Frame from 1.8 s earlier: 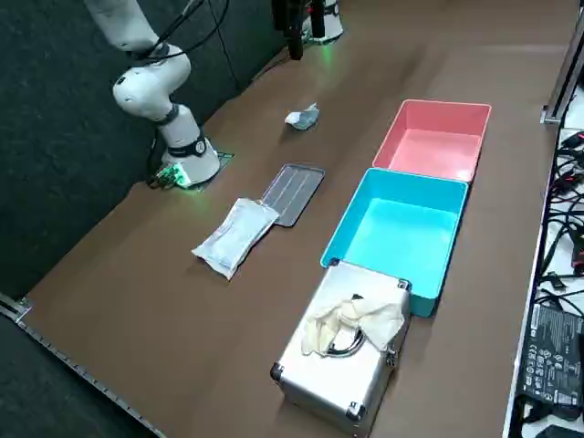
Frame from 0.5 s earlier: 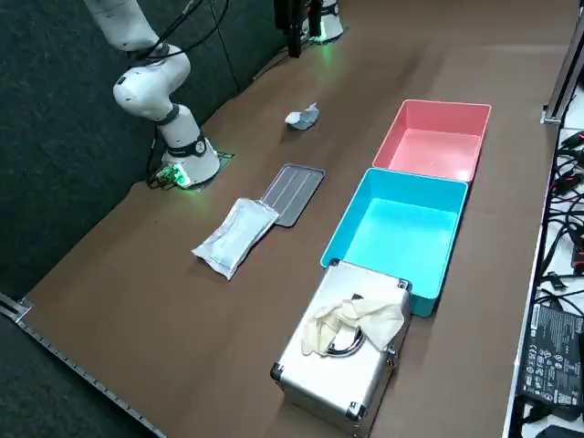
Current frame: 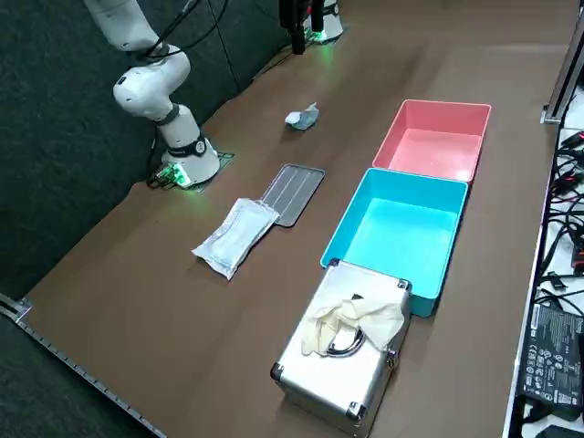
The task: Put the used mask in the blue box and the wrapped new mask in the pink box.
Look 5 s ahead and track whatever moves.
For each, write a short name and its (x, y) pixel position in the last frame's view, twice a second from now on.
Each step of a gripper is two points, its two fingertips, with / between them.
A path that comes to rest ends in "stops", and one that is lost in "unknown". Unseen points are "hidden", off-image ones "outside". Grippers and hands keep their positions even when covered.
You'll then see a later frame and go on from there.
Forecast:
crumpled used mask: (302, 118) (302, 118) (302, 118) (302, 118) (302, 118) (301, 118) (312, 110) (329, 96) (354, 103) (374, 127) (388, 167)
black robot gripper: (298, 53)/(318, 31) (303, 67)/(318, 49) (308, 81)/(318, 66) (312, 95)/(318, 84) (307, 107)/(313, 98) (303, 119)/(307, 111) (310, 114)/(315, 108) (324, 100)/(328, 95) (342, 108)/(345, 103) (357, 134)/(360, 129) (369, 175)/(373, 169)

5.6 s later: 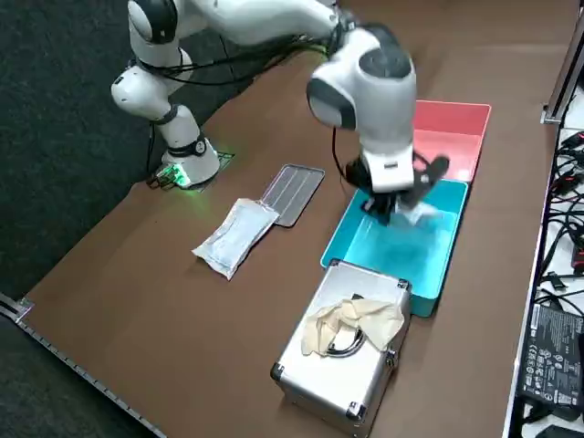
crumpled used mask: (405, 213) (402, 230) (399, 247) stops
black robot gripper: (383, 223)/(387, 216) (366, 211)/(367, 202) (349, 199)/(347, 187) (317, 162)/(324, 150) (290, 143)/(303, 132) (274, 160)/(288, 153) (261, 176)/(275, 172) (255, 188)/(270, 183) (249, 200)/(264, 194) (245, 210)/(256, 206) (243, 214)/(247, 213)

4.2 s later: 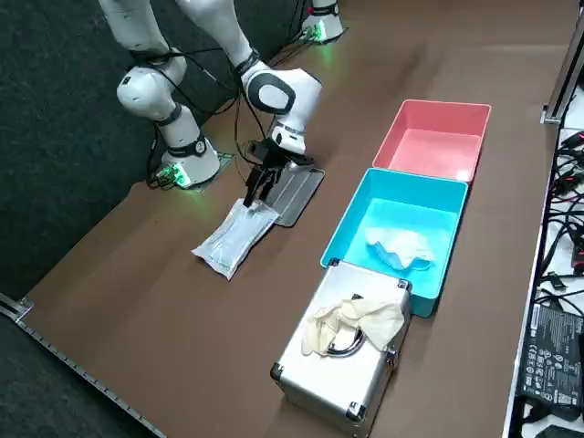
plastic-wrapped new mask: (235, 236) (234, 238) (239, 231) (247, 219) (255, 208) (297, 170) (338, 131) (379, 93) (406, 100) (427, 108) (423, 119)
black robot gripper: (246, 205)/(262, 200) (244, 214)/(251, 212) (243, 206)/(248, 204) (244, 188)/(249, 187) (245, 171)/(250, 169) (285, 135)/(290, 133) (325, 100)/(330, 98) (365, 65)/(370, 62) (388, 74)/(392, 72) (408, 84)/(412, 81) (408, 95)/(412, 93)

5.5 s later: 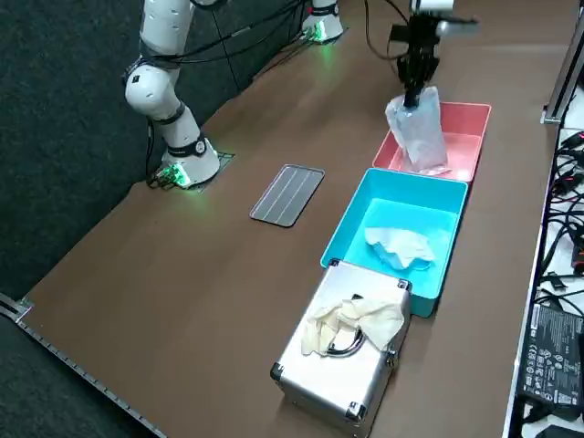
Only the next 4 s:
plastic-wrapped new mask: (419, 130) (425, 135) (430, 140) (434, 147) (433, 153) stops
black robot gripper: (408, 107)/(412, 105) (409, 107)/(421, 104) (410, 108)/(430, 104) (412, 102)/(439, 95) (408, 89)/(436, 81) (388, 94)/(412, 81) (367, 99)/(387, 82) (343, 97)/(361, 76) (315, 88)/(334, 64)

